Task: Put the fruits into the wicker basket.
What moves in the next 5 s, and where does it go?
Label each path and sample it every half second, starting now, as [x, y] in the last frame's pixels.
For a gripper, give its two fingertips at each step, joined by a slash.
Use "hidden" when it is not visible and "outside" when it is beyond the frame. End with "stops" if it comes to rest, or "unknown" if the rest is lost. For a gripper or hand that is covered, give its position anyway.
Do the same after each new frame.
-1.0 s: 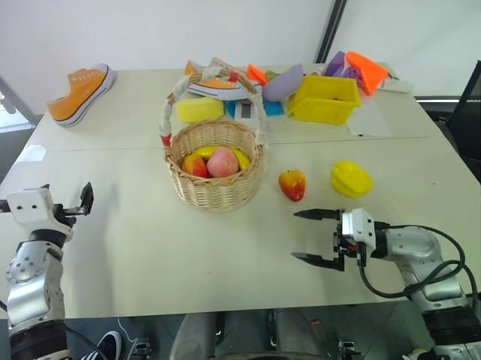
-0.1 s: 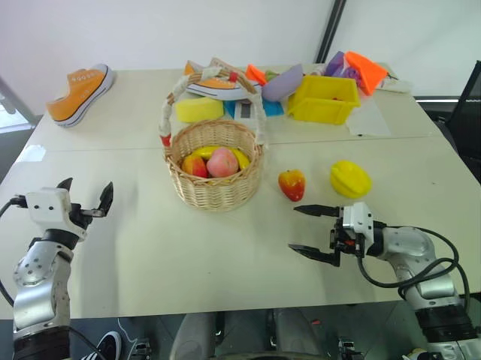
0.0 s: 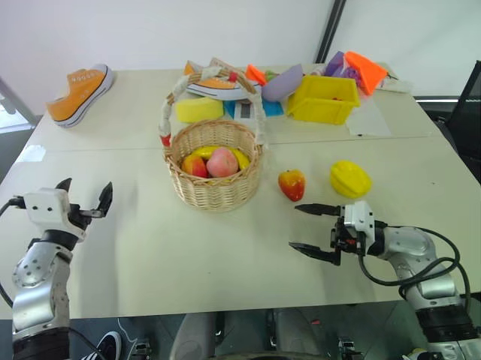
yellow starfruit: [351, 179] [351, 179] [351, 179] [351, 179] [339, 175] [278, 163] [217, 150] [198, 138] [199, 145] [196, 146] [195, 146]
red-yellow tapered fruit: [292, 184] [292, 184] [292, 184] [292, 184] [292, 184] [292, 184] [292, 184] [292, 184] [292, 184] [291, 178] [287, 163]
left gripper: [71, 178]/[111, 182] [115, 190]/[147, 208] [159, 203]/[182, 235] [185, 211]/[203, 250] [178, 210]/[199, 247] [153, 197]/[179, 227] [129, 184]/[159, 208] [139, 184]/[170, 208] [156, 193]/[182, 223] [170, 205]/[191, 241] [162, 199]/[186, 232]
right gripper: [289, 243]/[294, 207] [308, 218]/[319, 189] [327, 193]/[344, 170] [336, 182]/[355, 162] [322, 183]/[337, 164] [262, 174]/[278, 152] [203, 165]/[219, 140] [197, 147]/[217, 120] [240, 161]/[259, 135] [271, 181]/[290, 163] [270, 171]/[285, 153]

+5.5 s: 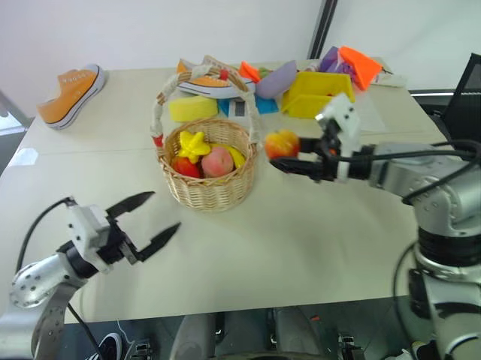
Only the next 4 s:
yellow starfruit: [193, 146] [196, 146] [199, 146] [195, 146] [196, 146] [223, 142] [337, 122] [359, 128] [363, 128]
red-yellow tapered fruit: [283, 147] [196, 135] [208, 169] [204, 169] [205, 169] [232, 164] [338, 142] [356, 150] [359, 148]
wicker basket: [208, 151] [212, 151] [213, 151] [210, 151] [210, 152] [239, 148] [357, 129] [376, 138] [378, 138]
pink peach: [217, 163] [220, 163] [226, 163] [222, 163] [223, 163] [250, 159] [358, 145] [375, 155] [379, 156]
yellow banana: [219, 153] [222, 153] [223, 153] [220, 153] [221, 153] [248, 150] [357, 136] [374, 145] [377, 147]
red-orange round fruit: [186, 168] [189, 167] [189, 166] [185, 166] [185, 166] [213, 162] [321, 136] [338, 140] [344, 138]
left gripper: [155, 192]/[181, 222] [132, 187]/[162, 212] [141, 192]/[170, 220] [150, 187]/[178, 216] [142, 186]/[172, 213] [148, 186]/[176, 212] [180, 175]/[203, 206] [202, 172]/[221, 203] [204, 173]/[223, 204]
right gripper: [269, 161]/[280, 143] [183, 150]/[199, 130] [243, 158]/[259, 129] [243, 138]/[269, 121] [237, 128]/[256, 116] [278, 123]/[287, 119] [400, 119]/[411, 117] [407, 139]/[420, 139] [412, 164]/[455, 168]

